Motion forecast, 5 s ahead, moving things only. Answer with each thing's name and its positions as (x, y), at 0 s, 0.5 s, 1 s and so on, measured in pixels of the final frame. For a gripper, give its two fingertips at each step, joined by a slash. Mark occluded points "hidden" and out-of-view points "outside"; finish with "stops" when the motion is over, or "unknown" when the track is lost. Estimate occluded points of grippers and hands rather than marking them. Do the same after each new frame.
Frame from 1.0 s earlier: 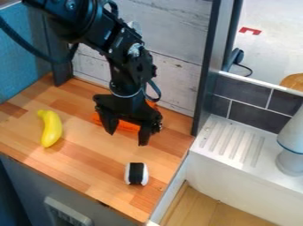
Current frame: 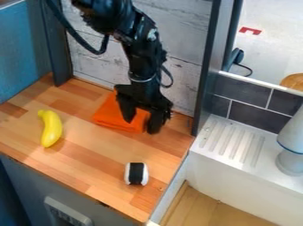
small black oval object: (154, 122) (154, 122) (154, 122) (154, 122) (155, 122) (147, 113) (118, 95) (96, 89) (96, 94) (92, 93) (85, 93)
black robot gripper: (128, 123)/(152, 134) (133, 117)/(157, 129) (138, 115)/(161, 127) (141, 115)/(164, 129) (147, 119)/(160, 127) (142, 112)/(150, 116) (112, 94)/(121, 96) (89, 88)/(98, 90) (89, 93)/(98, 95) (85, 93)/(95, 94) (78, 93)/(87, 95)

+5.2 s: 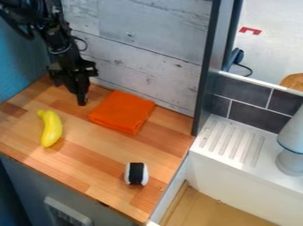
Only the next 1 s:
black robot gripper: (75, 93)/(84, 95) (69, 96)/(90, 94) (68, 97)/(91, 94)

